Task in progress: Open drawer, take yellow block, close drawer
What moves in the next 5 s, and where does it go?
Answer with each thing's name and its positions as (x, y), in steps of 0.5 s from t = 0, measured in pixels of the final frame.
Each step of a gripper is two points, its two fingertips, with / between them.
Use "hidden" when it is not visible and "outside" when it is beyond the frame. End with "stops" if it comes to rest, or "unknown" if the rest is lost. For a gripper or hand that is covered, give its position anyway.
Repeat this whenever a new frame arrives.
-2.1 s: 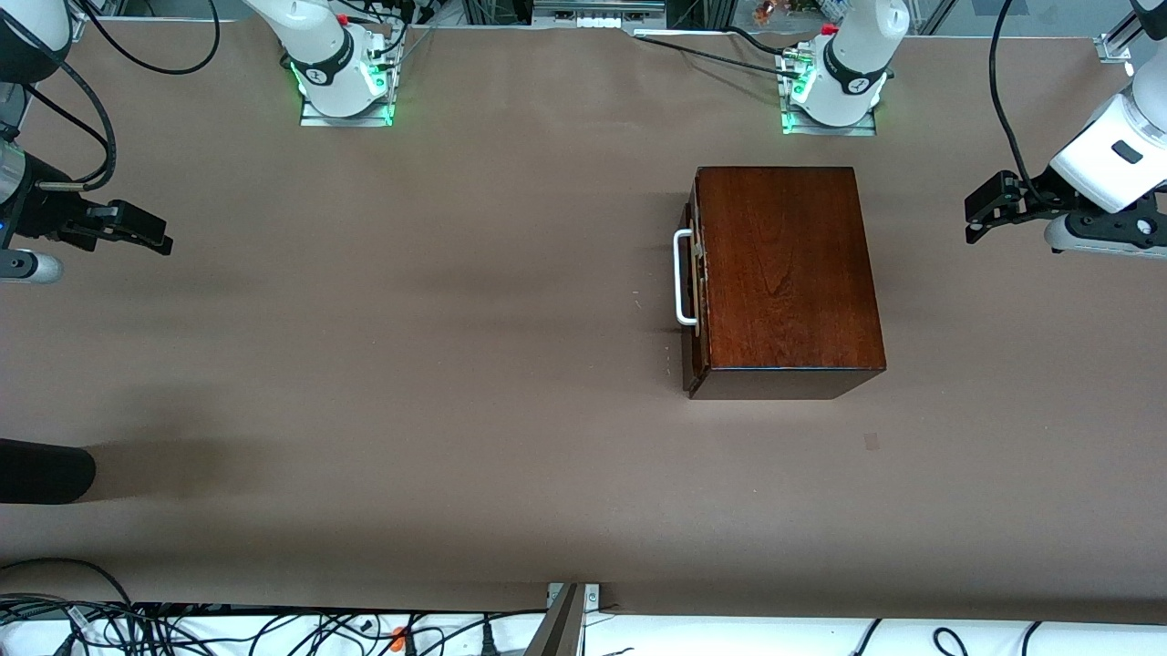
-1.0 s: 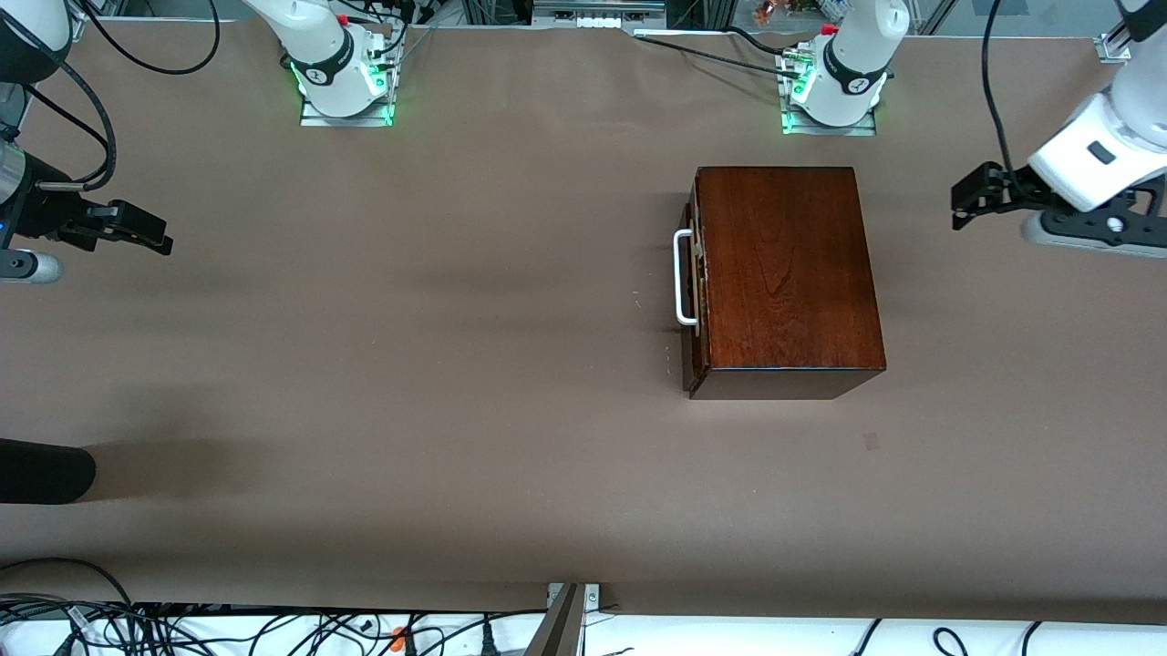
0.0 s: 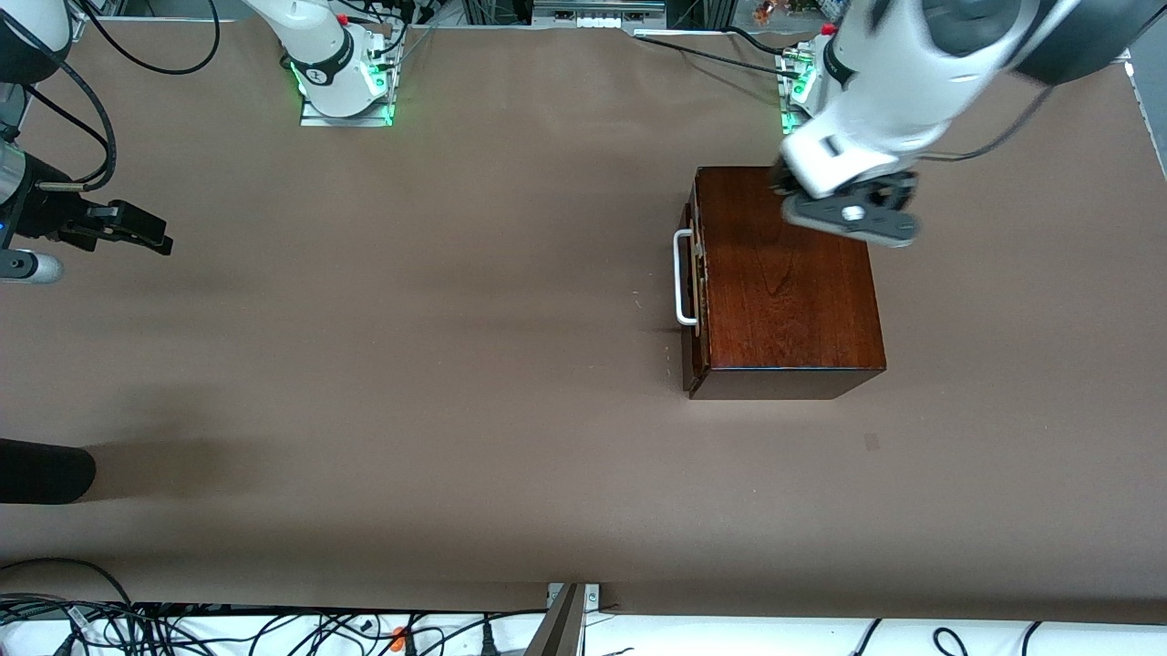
wooden drawer with white handle: (771, 279) (771, 279) (771, 279) (771, 279) (771, 279) (764, 279) (740, 279) (719, 279) (708, 279) stops
yellow block: hidden hidden hidden hidden hidden hidden (695, 255) (674, 255) (662, 255) stops
robot's left gripper: (786, 199)/(855, 215) (671, 218)/(730, 231) (632, 233)/(684, 241) (634, 245)/(683, 254) (635, 249)/(683, 258) (631, 258)/(679, 263) (599, 257)/(647, 264) (582, 256)/(630, 264) (565, 254)/(613, 263) (565, 250)/(613, 259) (577, 238)/(631, 242)

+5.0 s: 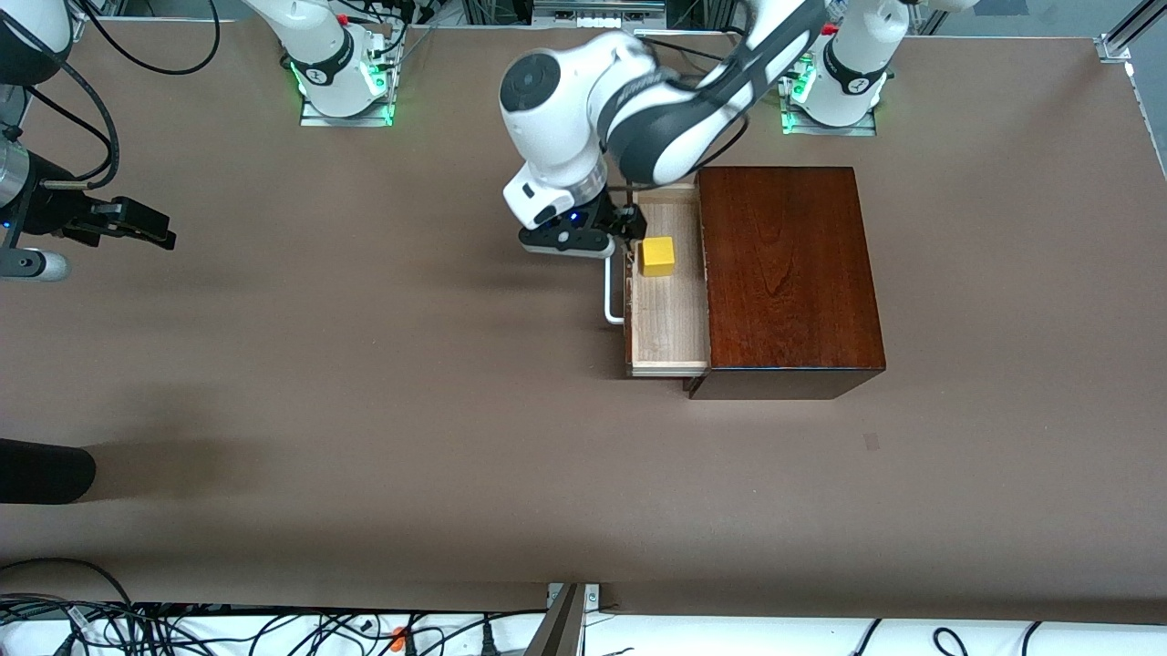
yellow block: (656, 255) (656, 255) (656, 255) (656, 255) (656, 255) (656, 255) (656, 255) (656, 255) (656, 260) (638, 254) (545, 251)
robot's left gripper: (575, 240)/(628, 245) (678, 241)/(746, 250) (822, 253)/(898, 269) (924, 254)/(1000, 265) (928, 246)/(1001, 253) (925, 238)/(996, 241) (922, 246)/(991, 248) (933, 245)/(1002, 247) (935, 243)/(1005, 246) (926, 238)/(993, 240) (924, 238)/(991, 241)
robot's right gripper: (100, 240)/(170, 242) (108, 239)/(178, 242) (266, 206)/(326, 232) (462, 201)/(494, 249) (602, 192)/(607, 244) (650, 206)/(653, 252) (651, 218)/(654, 263) (654, 223)/(657, 268) (653, 246)/(655, 273) (651, 228)/(650, 259) (544, 243)/(555, 274)

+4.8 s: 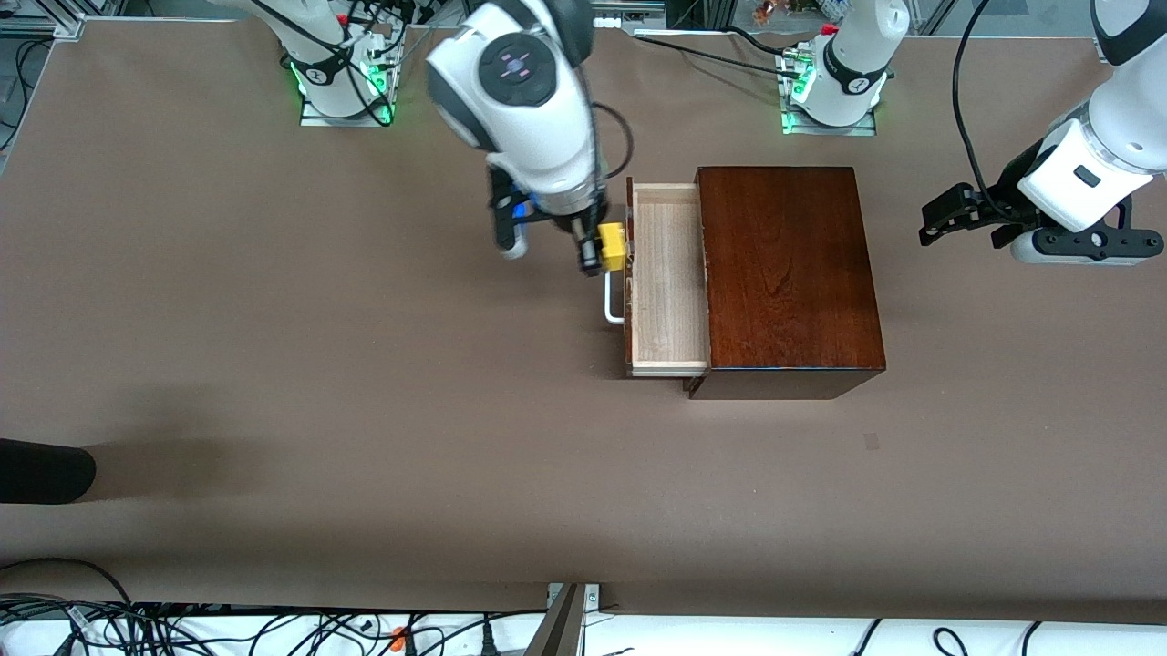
wooden drawer with white handle: (702, 279) (702, 279) (702, 279) (702, 279) (702, 279) (702, 279) (702, 279) (702, 279) (717, 279) (741, 279) (758, 279)
yellow block: (611, 246) (427, 261) (292, 258) (223, 269) (211, 281) (214, 288) stops
robot's left gripper: (924, 238)/(991, 241) (924, 238)/(991, 241) (899, 243)/(964, 248) (826, 258)/(887, 279) (716, 222)/(765, 260) (606, 233)/(622, 286) (579, 218)/(574, 268) (599, 240)/(592, 287) (612, 240)/(607, 289) (633, 242)/(630, 291) (656, 249)/(656, 299)
robot's right gripper: (596, 231)/(601, 263) (415, 260)/(435, 286) (252, 250)/(280, 262) (201, 269)/(229, 273) (186, 284)/(213, 285) (191, 288)/(223, 289) (179, 295)/(225, 295) (174, 305)/(221, 304) (127, 291)/(181, 294) (114, 261)/(178, 263) (97, 246)/(165, 253)

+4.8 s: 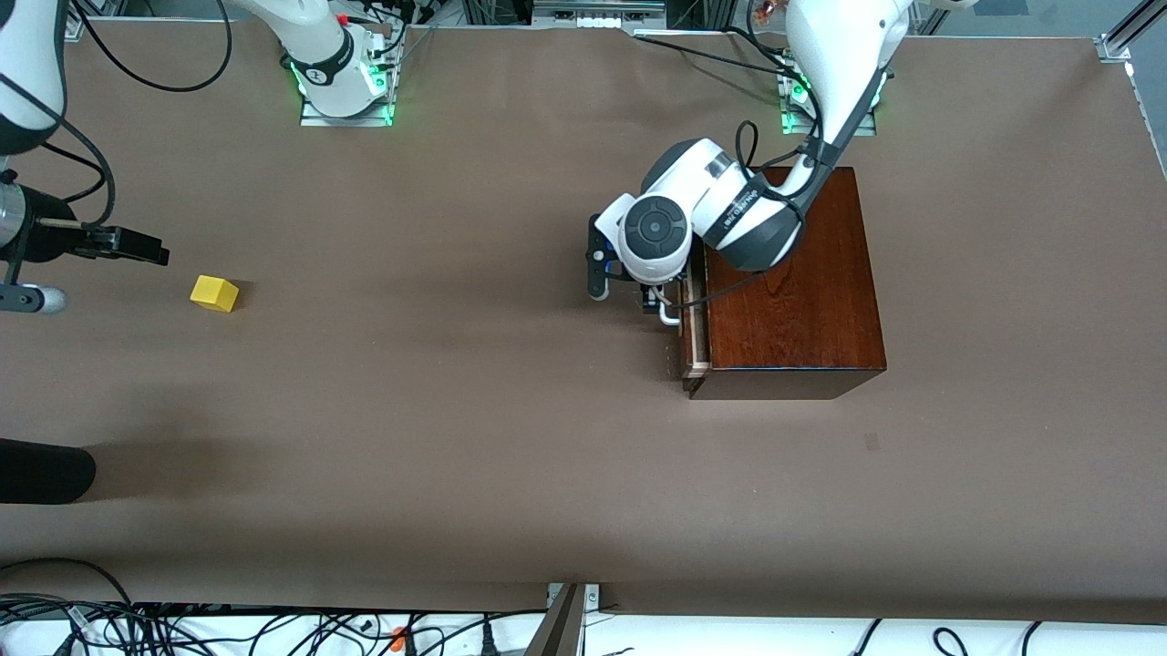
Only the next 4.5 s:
robot's left gripper: (651, 247)/(650, 297) (661, 249)/(662, 300) (666, 250)/(667, 300) (667, 249)/(668, 300) (666, 223)/(684, 277) (737, 221)/(787, 265) (850, 269)/(920, 297) (933, 273)/(1006, 279) (944, 272)/(1016, 275) (971, 274)/(1042, 273)

